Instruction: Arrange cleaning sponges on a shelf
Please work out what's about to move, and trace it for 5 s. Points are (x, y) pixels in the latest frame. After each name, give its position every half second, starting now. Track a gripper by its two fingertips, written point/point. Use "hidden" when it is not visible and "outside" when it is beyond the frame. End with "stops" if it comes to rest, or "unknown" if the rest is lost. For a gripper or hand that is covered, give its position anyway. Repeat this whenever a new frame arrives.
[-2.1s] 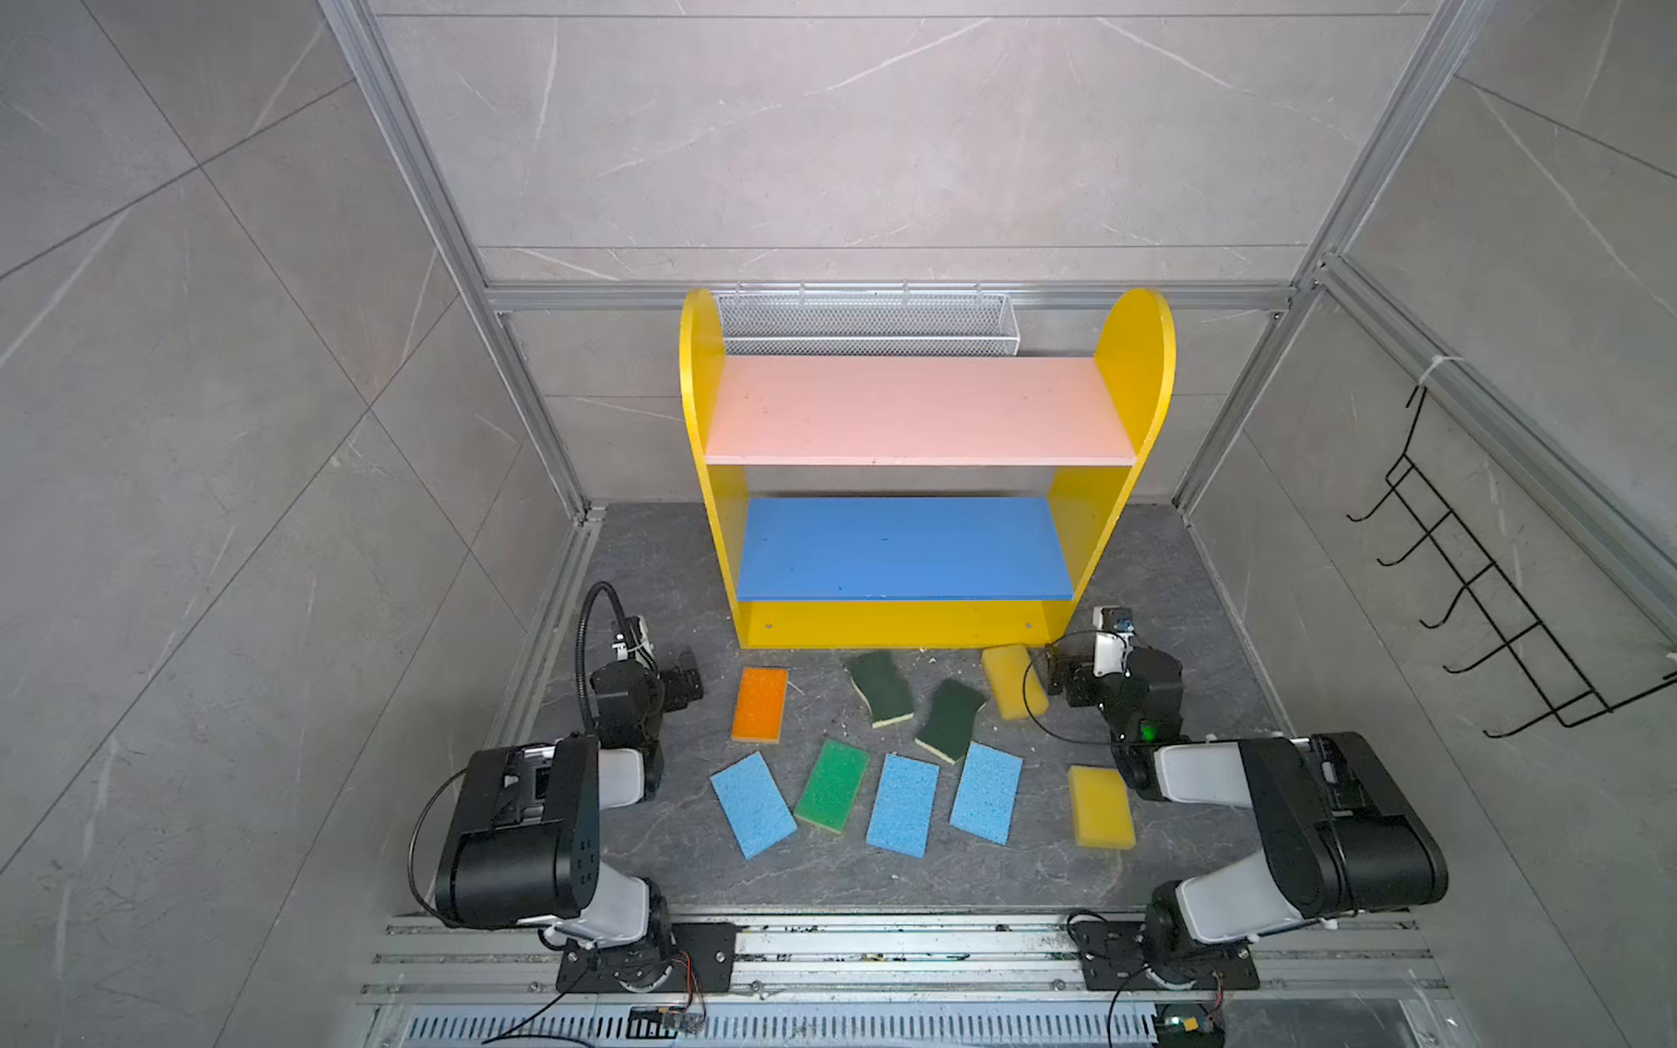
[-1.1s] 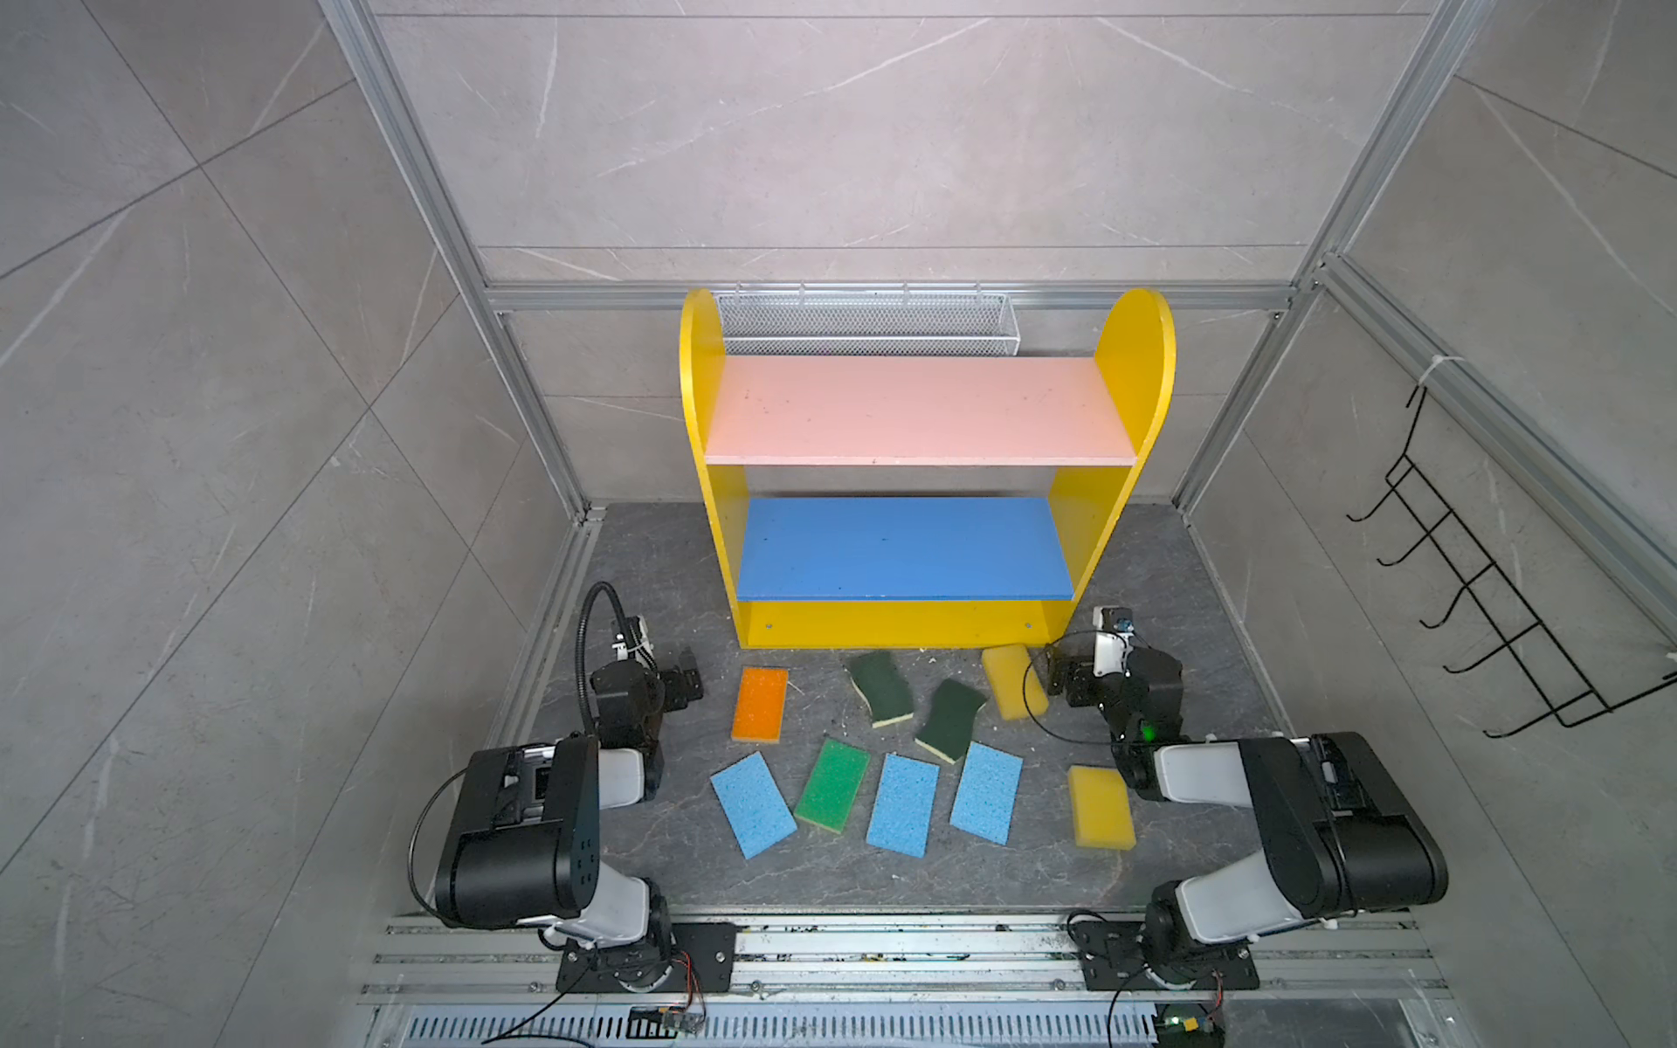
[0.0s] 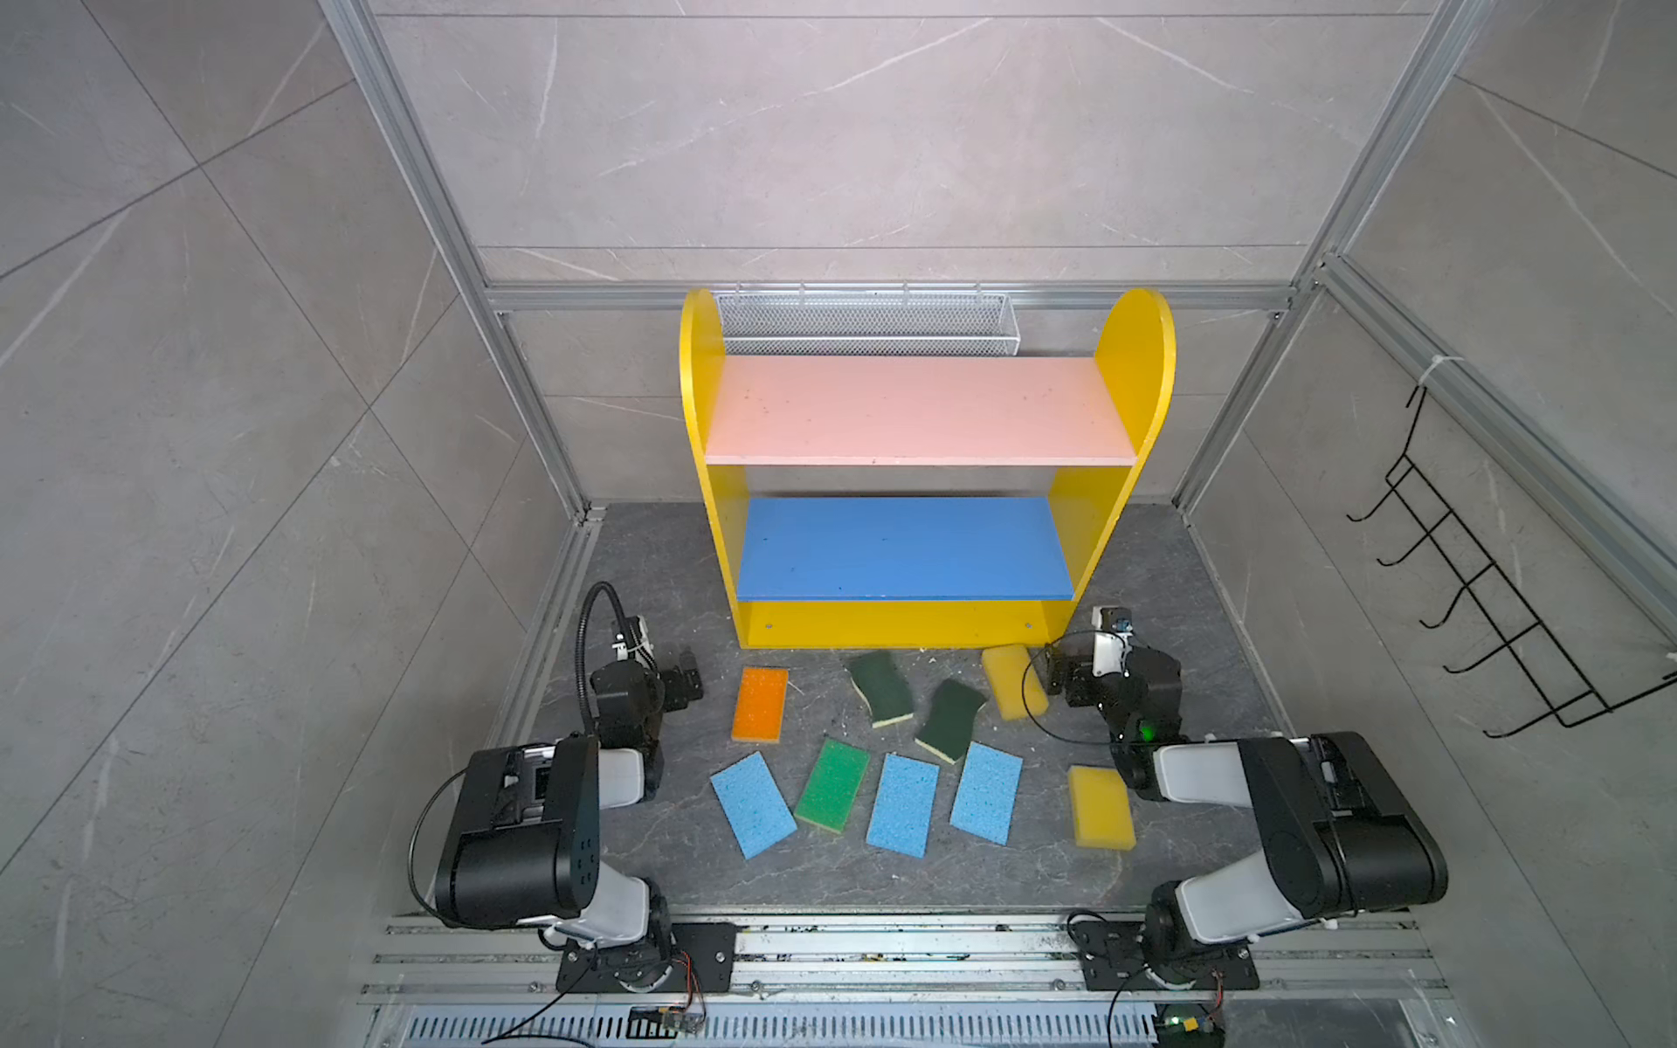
robot's left gripper: (627, 663)/(688, 652) (623, 660)/(687, 649) (634, 621)/(704, 611) (652, 633)/(724, 626) (676, 659)/(746, 650) (674, 685)/(744, 677) (683, 689)/(753, 681) (689, 693)/(758, 686) stops
robot's right gripper: (1046, 647)/(1107, 643) (1056, 627)/(1119, 625) (1067, 596)/(1134, 595) (1075, 620)/(1143, 622) (1051, 675)/(1114, 684) (963, 709)/(1033, 712) (930, 715)/(998, 726) (916, 719)/(982, 735) (915, 716)/(979, 735) stops

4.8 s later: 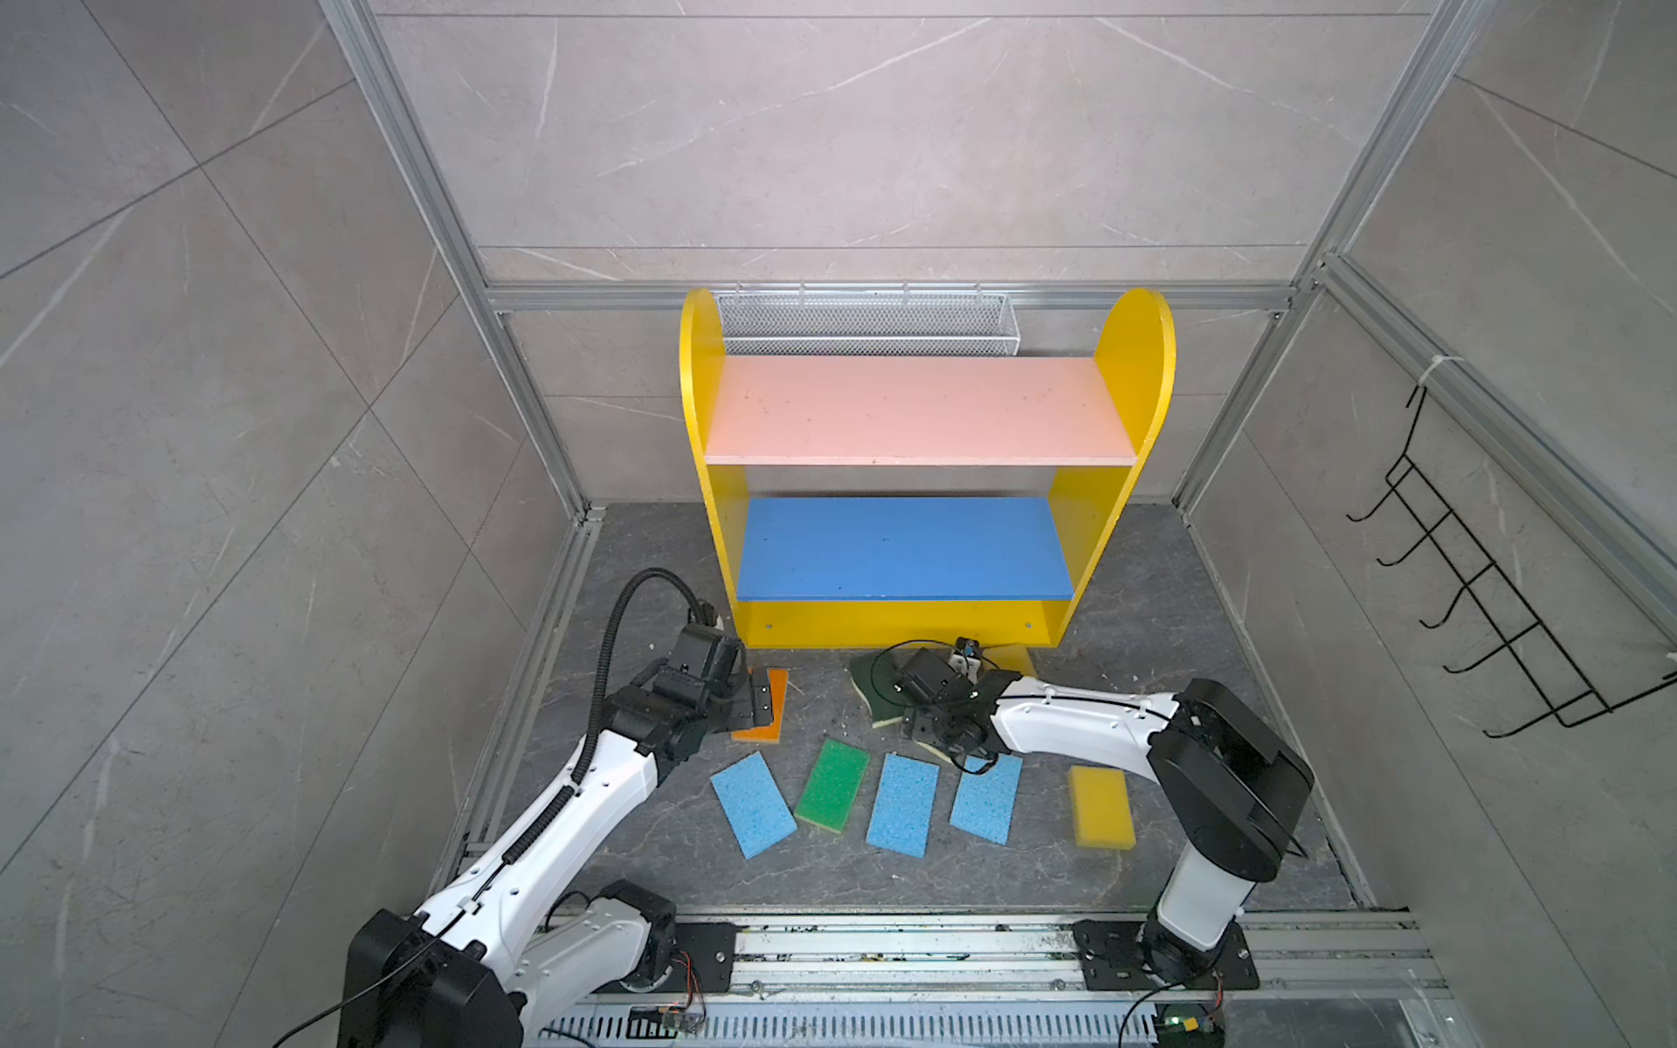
dark green scouring sponge: (949, 720) (949, 720) (941, 718) (937, 708) (935, 689) (939, 639) (954, 560) (979, 485) (1012, 424) (1043, 388) (1038, 383)
robot's left gripper: (696, 698)/(762, 691) (702, 697)/(767, 689) (703, 696)/(767, 687) (701, 690)/(765, 680) (691, 683)/(756, 672) (686, 677)/(753, 666) (685, 670)/(753, 661) (689, 665)/(757, 657) (692, 650)/(760, 643) (698, 635)/(765, 630) (704, 625)/(771, 620)
robot's right gripper: (916, 717)/(971, 730) (917, 723)/(971, 733) (922, 721)/(965, 727) (925, 721)/(964, 722) (924, 715)/(963, 711) (922, 671)/(964, 665) (934, 595)/(980, 586) (955, 525)/(1009, 511) (996, 456)/(1055, 444) (1016, 421)/(1069, 411) (1010, 411)/(1059, 403)

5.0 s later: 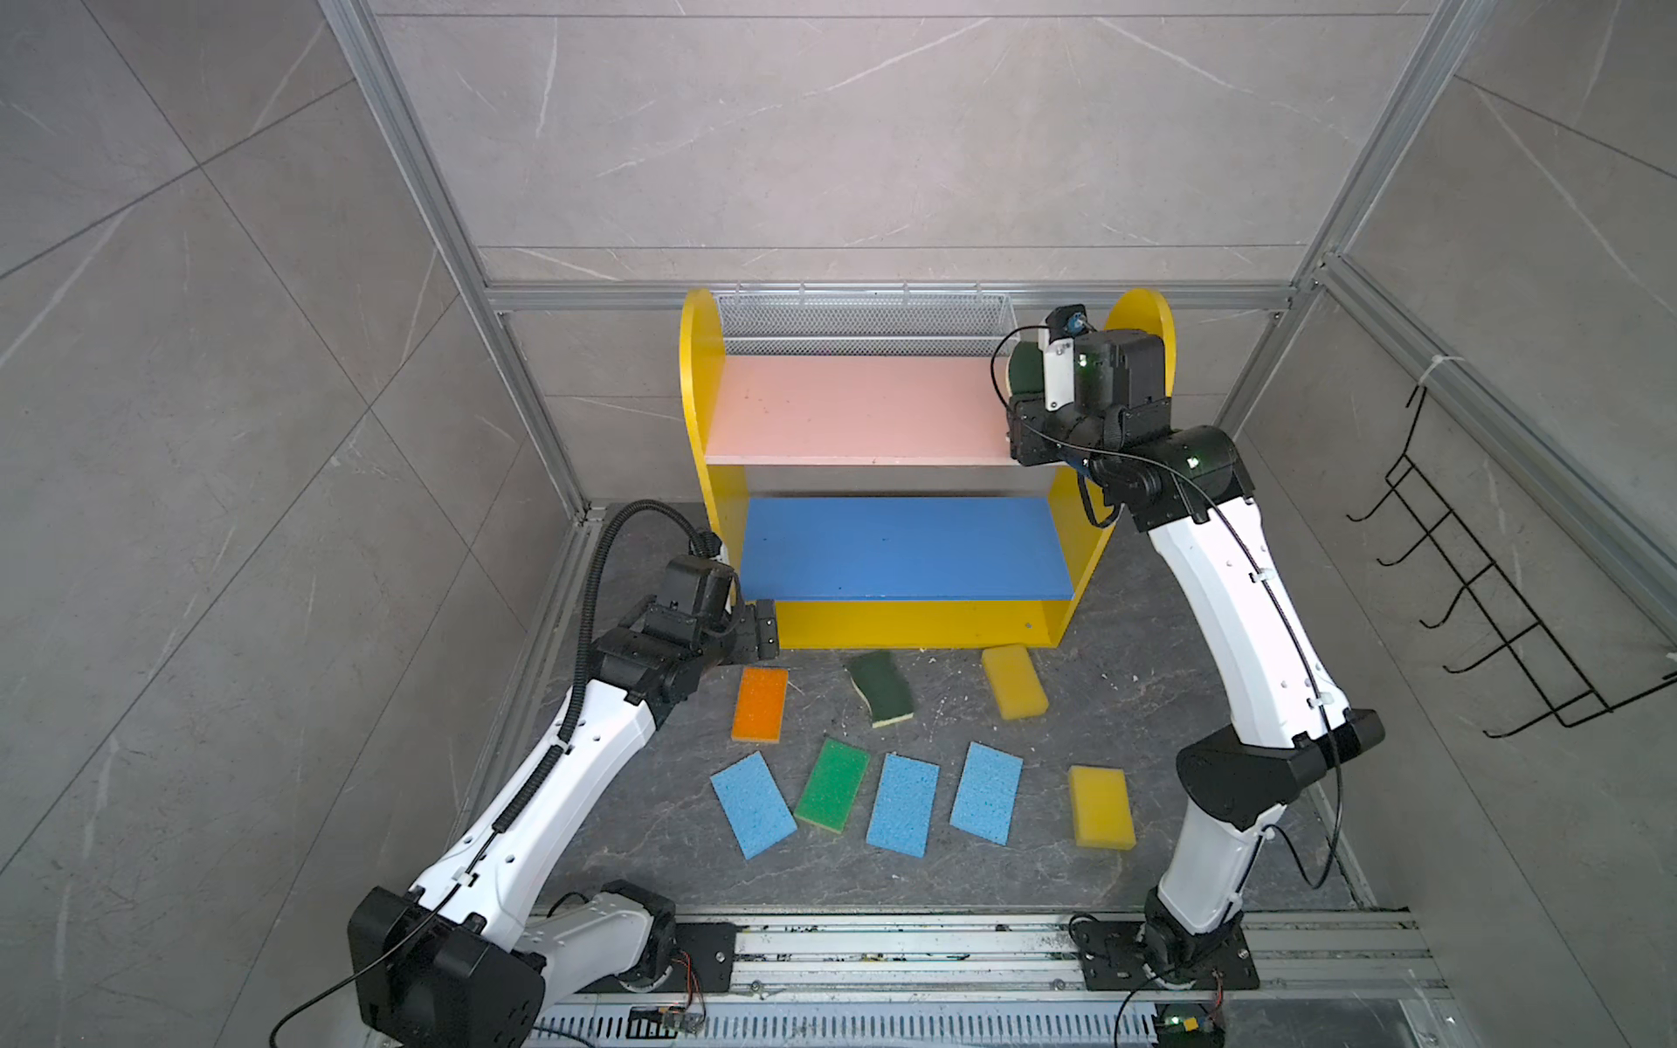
robot's right gripper: (1010, 411)/(1059, 403) (1004, 401)/(1052, 391) (1004, 402)/(1057, 391) (1011, 398)/(1077, 386) (1009, 399)/(1067, 388) (1004, 406)/(1065, 393) (1003, 408)/(1073, 393) (1014, 406)/(1089, 391) (1016, 414)/(1093, 400) (1002, 413)/(1077, 405) (1005, 411)/(1071, 404)

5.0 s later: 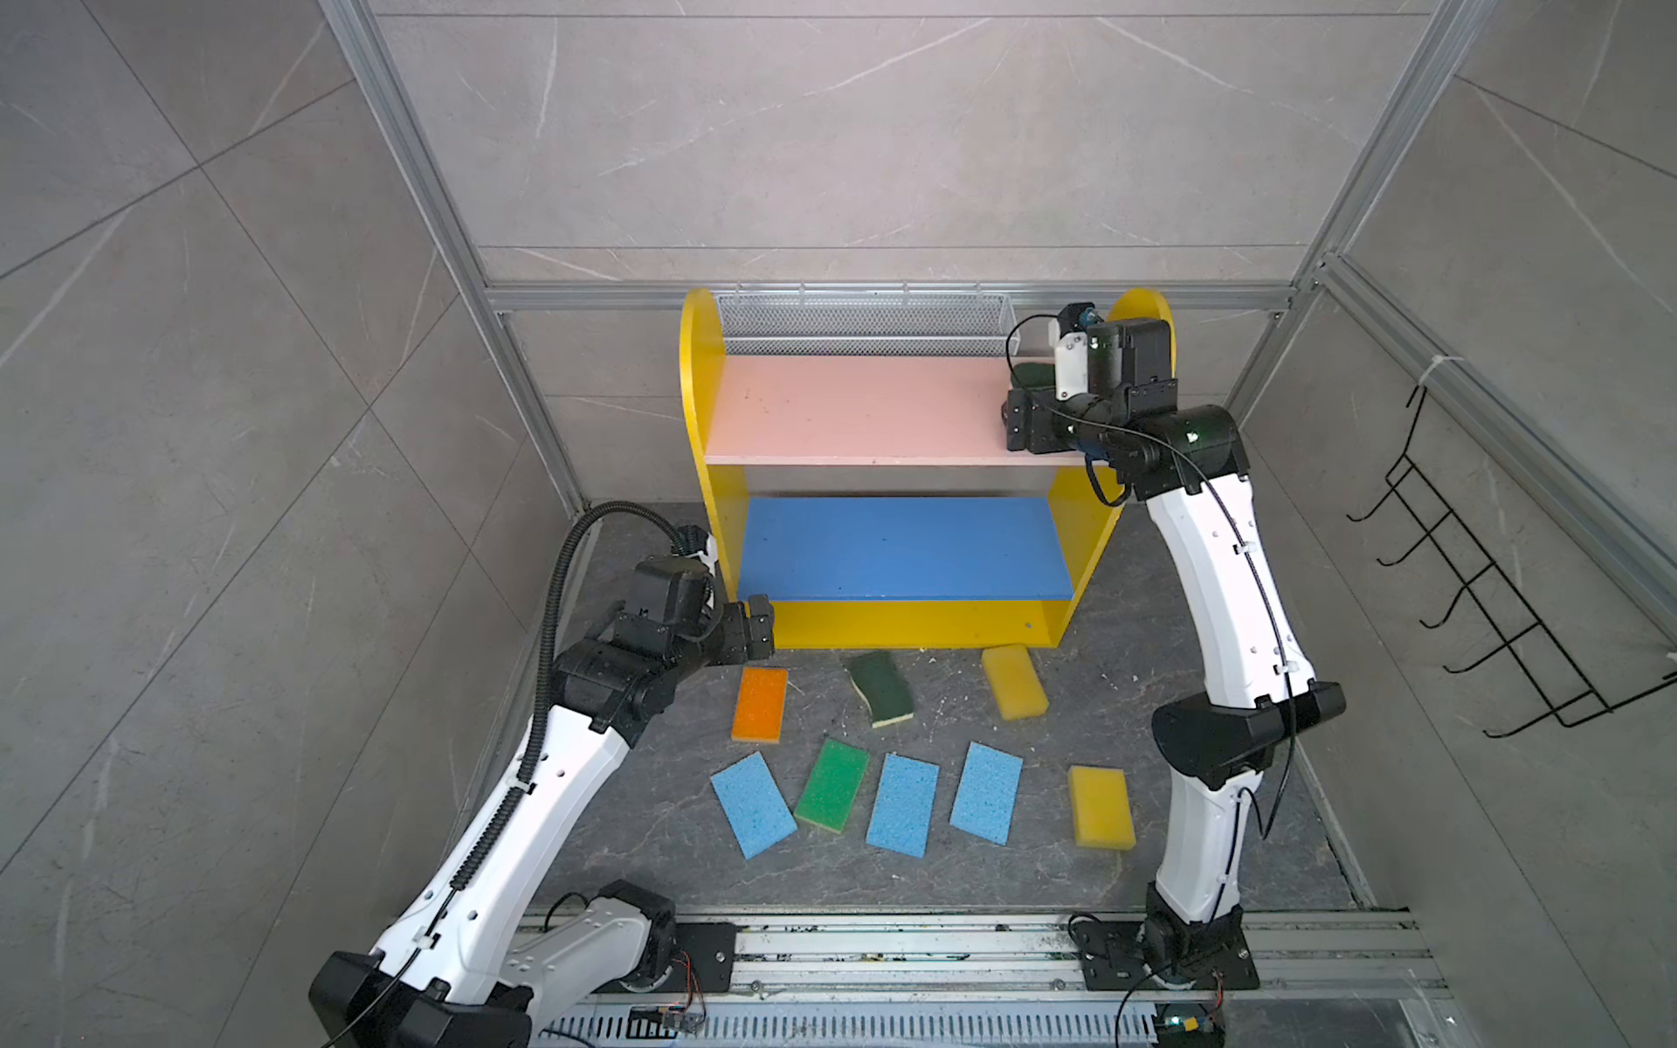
robot's left gripper: (699, 619)/(771, 613) (700, 618)/(771, 613) (699, 618)/(771, 613) (696, 618)/(769, 612) (698, 633)/(769, 628) (701, 652)/(770, 647) (714, 665)/(780, 660) (718, 676)/(784, 669) stops
robot's right gripper: (1005, 411)/(1071, 404) (998, 420)/(1063, 406) (1004, 421)/(1076, 408) (1022, 434)/(1096, 423) (1008, 523)/(1078, 511) (1038, 615)/(1109, 607) (1041, 675)/(1110, 674) (1060, 729)/(1133, 743) (1071, 771)/(1147, 793) (1064, 791)/(1139, 815) (1060, 794)/(1134, 820)

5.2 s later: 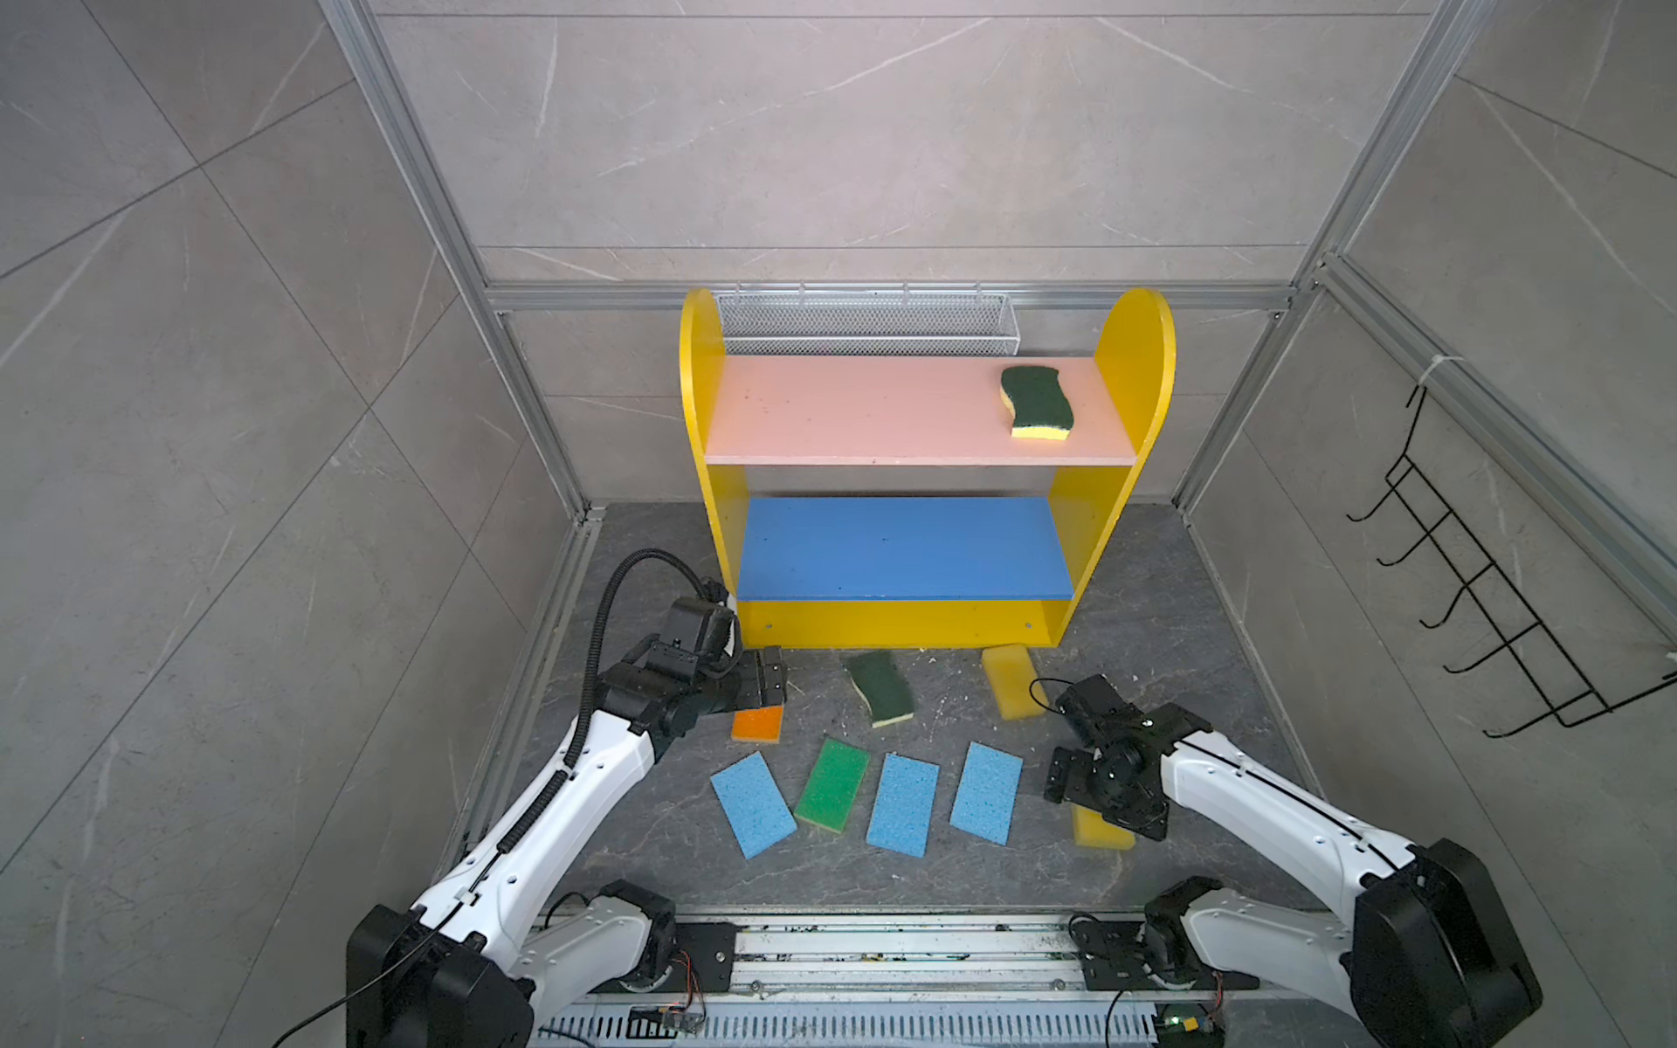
yellow sponge: (1100, 807) (1073, 796) (1059, 791) (1057, 791) (1053, 789) (1054, 788) (1056, 786) (1027, 729) (973, 629) (929, 528) (902, 436)
robot's left gripper: (719, 680)/(785, 672) (718, 682)/(784, 674) (717, 681)/(784, 673) (715, 683)/(781, 674) (717, 686)/(784, 676) (716, 685)/(783, 675) (714, 685)/(781, 675) (715, 668)/(782, 659) (707, 661)/(776, 655) (704, 655)/(774, 650) (708, 640)/(777, 635)
robot's right gripper: (1058, 794)/(1131, 821) (1030, 777)/(1092, 804) (1039, 756)/(1110, 781) (1033, 785)/(1102, 809) (1019, 808)/(1089, 823) (1029, 805)/(1095, 819) (1035, 806)/(1081, 815) (1008, 760)/(1052, 766) (955, 662)/(1001, 662) (910, 558)/(960, 550) (875, 477)/(929, 461)

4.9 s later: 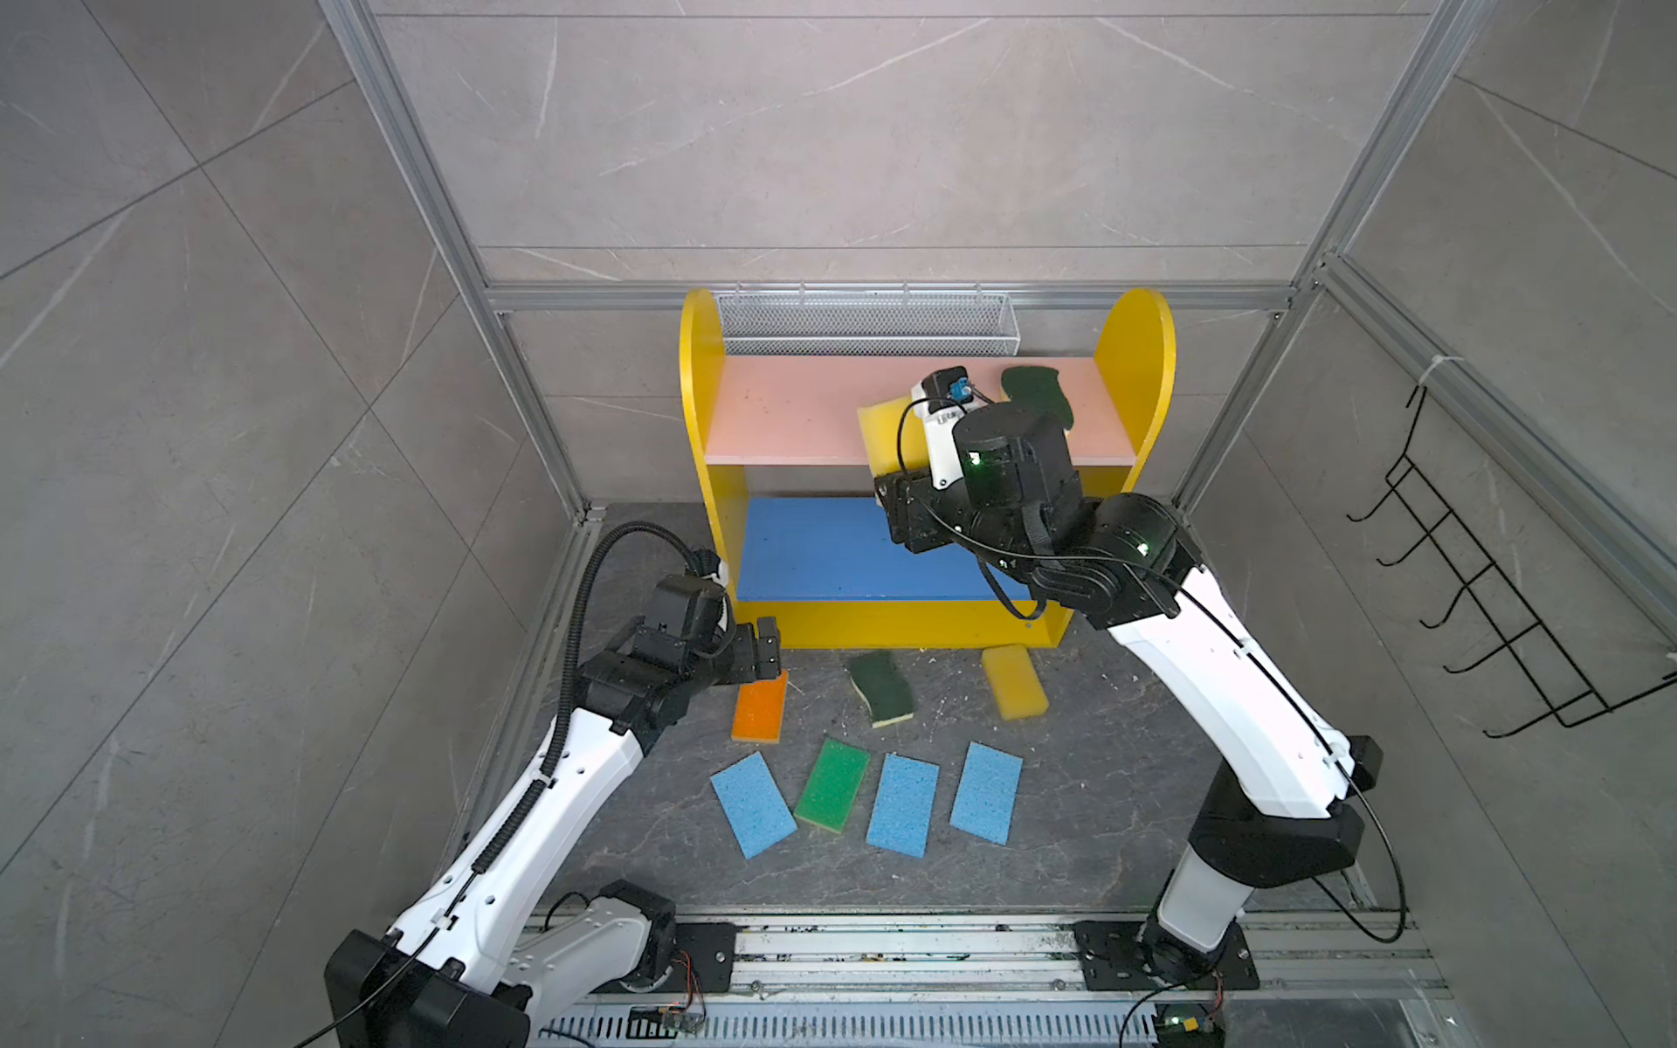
yellow sponge: (899, 445) (922, 375) (925, 377) (916, 385) (919, 385) (913, 387) (904, 398) (902, 401) (908, 401) stops
robot's right gripper: (878, 482)/(932, 468) (899, 407)/(951, 403) (899, 408)/(948, 408) (891, 414)/(940, 413) (892, 416)/(943, 417) (887, 416)/(943, 417) (884, 417)/(942, 418) (885, 420)/(941, 420) stops

